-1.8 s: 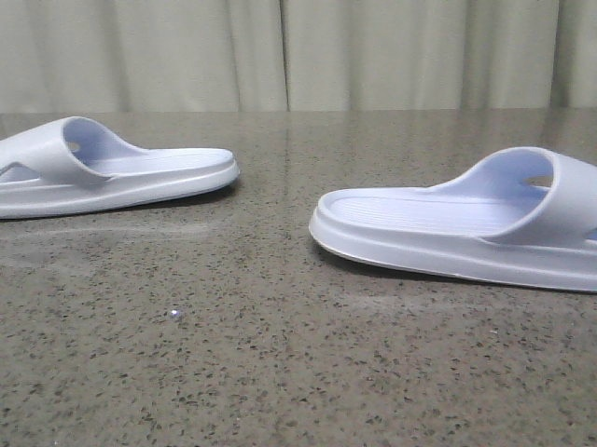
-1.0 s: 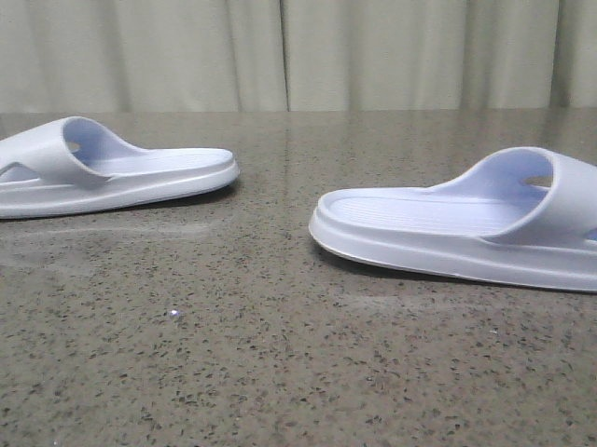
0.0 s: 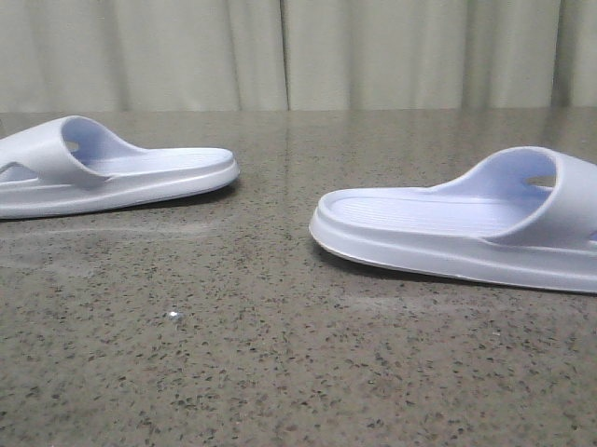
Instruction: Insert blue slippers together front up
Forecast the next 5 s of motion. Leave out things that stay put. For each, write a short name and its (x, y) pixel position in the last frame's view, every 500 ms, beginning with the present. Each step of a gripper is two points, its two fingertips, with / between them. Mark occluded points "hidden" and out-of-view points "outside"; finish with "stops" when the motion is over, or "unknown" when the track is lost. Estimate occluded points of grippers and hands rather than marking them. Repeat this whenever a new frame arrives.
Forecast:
pale blue slipper: (481, 226) (481, 226) (481, 226) (481, 226) (481, 226) (480, 226) (479, 226) (474, 227) (466, 227) stops

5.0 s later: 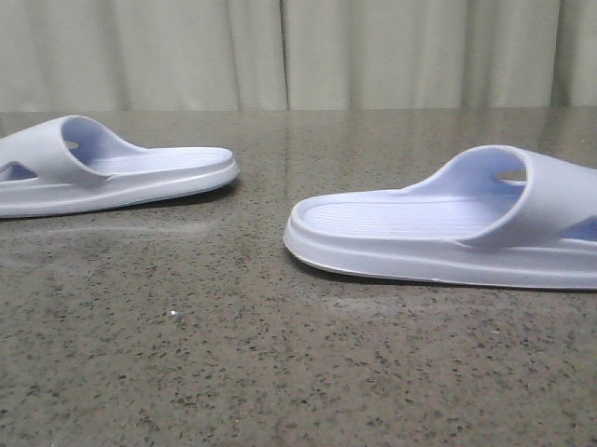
pale blue slipper: (101, 173) (102, 172) (103, 171) (107, 169) (124, 133) (130, 112) (125, 116) (120, 120) (119, 126) (120, 120) (121, 114)
pale blue slipper: (463, 226) (463, 226) (463, 226) (449, 144) (426, 68) (384, 65) (331, 88) (278, 111) (252, 117) (240, 104) (229, 91)
right gripper: outside outside outside outside (579, 17)/(595, 34) (544, 40)/(561, 57) (485, 80)/(503, 96) (426, 119)/(446, 135) (388, 125)/(409, 141) (365, 107)/(386, 123) (342, 89)/(362, 104)

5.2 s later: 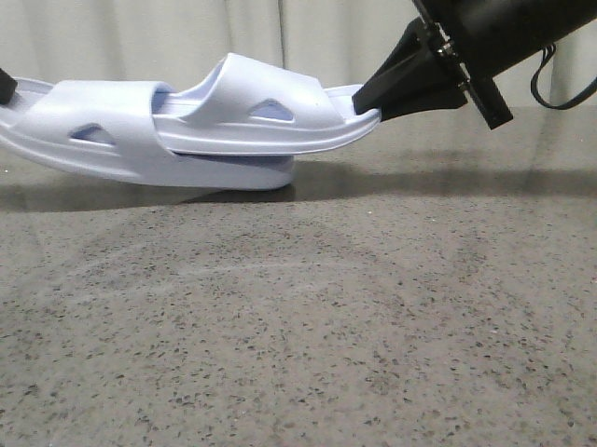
pale blue slipper: (132, 139) (139, 151) (147, 156) (153, 160) stops
left gripper: (12, 93)/(4, 106) (17, 109)/(8, 123) (20, 106)/(9, 121) outside outside outside outside outside outside outside outside
right gripper: (354, 103)/(375, 117) (355, 101)/(374, 118) (396, 67)/(412, 88) (451, 29)/(466, 49) outside outside outside outside outside outside outside

